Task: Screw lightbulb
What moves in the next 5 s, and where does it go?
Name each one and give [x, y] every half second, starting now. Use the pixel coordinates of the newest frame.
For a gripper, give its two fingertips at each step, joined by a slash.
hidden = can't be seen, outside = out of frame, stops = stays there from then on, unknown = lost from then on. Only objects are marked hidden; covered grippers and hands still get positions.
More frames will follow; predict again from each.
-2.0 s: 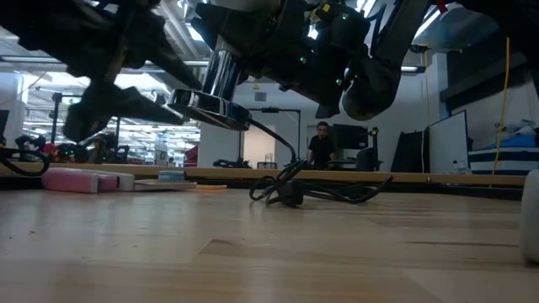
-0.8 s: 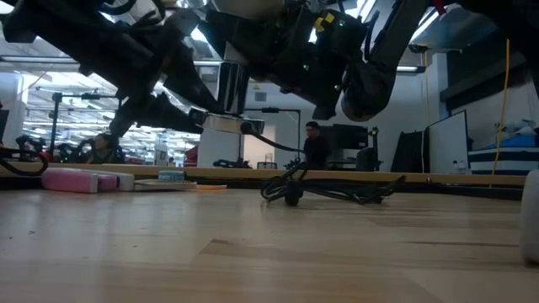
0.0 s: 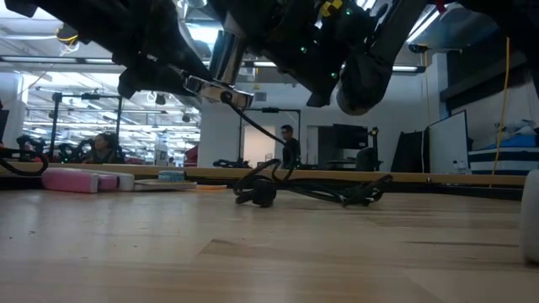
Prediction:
chrome lamp base: [221, 75] [221, 72] [217, 82] [201, 70] [201, 74] [203, 75] [204, 75] [199, 73] [192, 69] stops
black power cord with plug: [305, 186] [304, 186] [304, 186] [286, 186] [280, 186] [283, 186] [285, 186] [282, 186] [259, 185] [211, 183] [211, 183]
robot's left gripper: [202, 91]/[211, 76] [199, 92]/[209, 73] [191, 103]/[202, 85] [179, 79]/[188, 56] [153, 80]/[159, 55] [136, 86]/[143, 55] [199, 115]/[214, 87] [210, 102]/[219, 85] [183, 84]/[188, 74] [174, 71]/[178, 60] [179, 80]/[184, 70]
robot's right gripper: outside outside outside/[199, 6] outside/[200, 4] outside/[198, 8] outside/[199, 9] outside/[198, 9] outside/[197, 4] outside outside/[197, 1] outside/[197, 4]

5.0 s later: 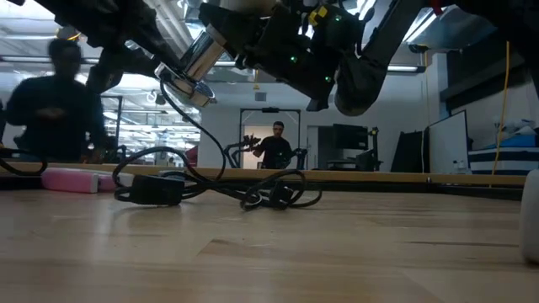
chrome lamp base: [192, 71] [188, 72] [204, 80] [212, 84] [209, 82] [207, 81] [204, 82] [214, 81] [228, 77] [218, 74] [216, 71]
white lightbulb: [237, 8] [233, 5] [230, 8] [230, 9] [233, 8] [236, 6] [236, 7] [235, 6] [234, 4] [230, 3] [227, 3]
black power cord with plug: [211, 183] [210, 183] [240, 186] [245, 187] [227, 188] [209, 188] [186, 185] [171, 183] [174, 185] [164, 185] [142, 186]
robot's left gripper: [179, 80]/[184, 70] [158, 91]/[165, 65] [136, 92]/[147, 59] [179, 136]/[197, 107] [198, 125]/[207, 111] [179, 113]/[180, 112] [159, 86]/[159, 86] [198, 108]/[200, 106] [217, 109]/[220, 105] [177, 147]/[188, 136] [145, 152]/[150, 135]
robot's right gripper: outside/[197, 4] [197, 1]/[194, 11] [194, 8]/[194, 17] [195, 7]/[194, 17] [195, 6]/[194, 15] outside/[197, 1] outside outside outside outside outside

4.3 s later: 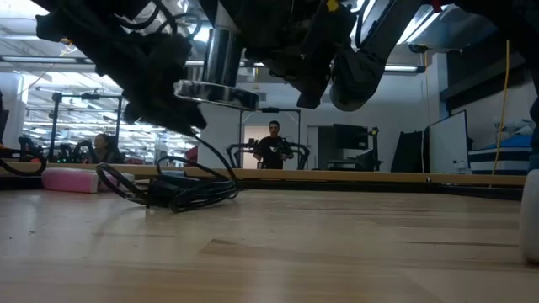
chrome lamp base: [219, 75] [217, 72] [215, 69] [213, 66] [222, 68] [227, 67] [224, 64] [221, 62] [220, 61] [223, 60] [225, 57]
black power cord with plug: [174, 185] [151, 185] [128, 186] [105, 186] [108, 186] [123, 186] [139, 186] [138, 186] [139, 186] [150, 184] [172, 183]
robot's left gripper: [197, 132]/[206, 125] [146, 157]/[155, 142] [157, 126]/[159, 102] [139, 105]/[138, 77] [177, 90]/[188, 69] [193, 97]/[206, 81] [207, 89]/[220, 75] [175, 37]/[178, 3] [197, 97]/[207, 62] [215, 98]/[227, 69] [202, 75]/[214, 52]

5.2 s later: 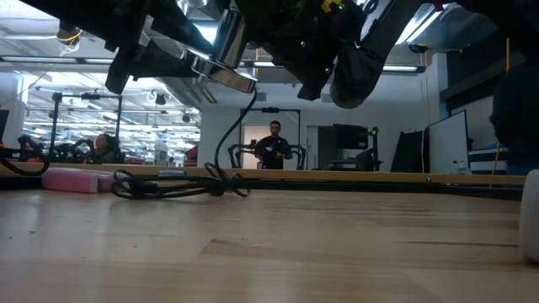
chrome lamp base: [227, 56] [222, 59] [218, 62] [218, 71] [216, 74] [213, 78] [211, 81] [204, 83] [203, 83] [201, 107] [198, 136]
white lightbulb: hidden hidden [234, 2] [231, 2] [229, 3] [232, 6] [233, 7] [233, 8] [229, 7] [223, 30] [216, 58]
black power cord with plug: [181, 182] [188, 181] [195, 180] [195, 180] [195, 180] [204, 180] [206, 180] [206, 180] [206, 180] [209, 181] [212, 183]
robot's left gripper: [204, 72]/[216, 51] [194, 57]/[202, 41] [182, 34]/[184, 21] [170, 70]/[173, 56] [187, 142]/[197, 115] [210, 118]/[222, 96] [206, 116]/[216, 101] [183, 103]/[192, 91] [181, 102]/[190, 90] [179, 106]/[188, 92] [166, 114]/[174, 100]
robot's right gripper: outside outside outside outside outside [192, 6]/[195, 18] outside/[191, 3] outside outside/[190, 0] [186, 18]/[189, 30] [176, 66]/[181, 74]

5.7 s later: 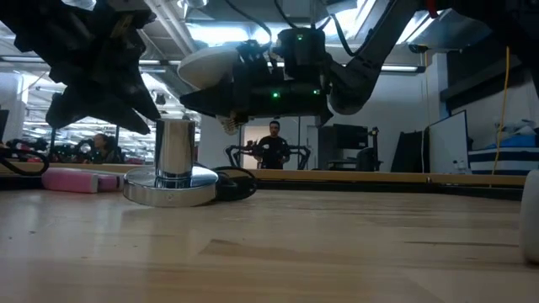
white lightbulb: [216, 82] [231, 139] [234, 152] [238, 162] [248, 161] [255, 159] [252, 164] [251, 167] [259, 167] [271, 168] [276, 168]
robot's left gripper: [150, 130]/[159, 119] [150, 122]/[158, 111] [149, 122]/[156, 111] [153, 118]/[159, 109] [153, 30]/[156, 20] [148, 14]/[150, 4] [142, 18]/[146, 11] [138, 13]/[141, 6] [126, 10]/[131, 5] [123, 92]/[128, 85] [142, 117]/[148, 111]
robot's right gripper: [181, 98]/[186, 103] [208, 157]/[211, 160] [227, 190]/[231, 191] [224, 187]/[229, 190] [234, 184]/[235, 191] [250, 164]/[245, 180] [265, 180]/[255, 191] [300, 140]/[292, 147] [348, 51]/[338, 58] [394, 60]/[383, 63] [375, 91]/[368, 95]

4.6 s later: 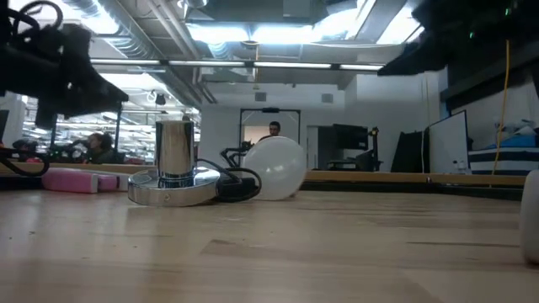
white lightbulb: [274, 168] [277, 168] [267, 168] [257, 167] [252, 167] [251, 167] [255, 167] [259, 168] stops
robot's left gripper: [125, 102]/[130, 94] [158, 118]/[164, 111] [178, 135]/[182, 132] [170, 163]/[171, 161] [151, 189]/[151, 190] [152, 168]/[151, 168] [147, 143]/[146, 140] [148, 100]/[147, 93] [145, 73]/[143, 63] stops
robot's right gripper: [388, 67]/[378, 71] [379, 103]/[370, 107] [392, 147]/[381, 144] [424, 189]/[409, 182] [435, 201]/[419, 193] [414, 146]/[402, 143] [410, 107]/[401, 108] [418, 82]/[409, 86] [421, 73]/[412, 78] [422, 82]/[412, 86] [422, 83]/[412, 86]

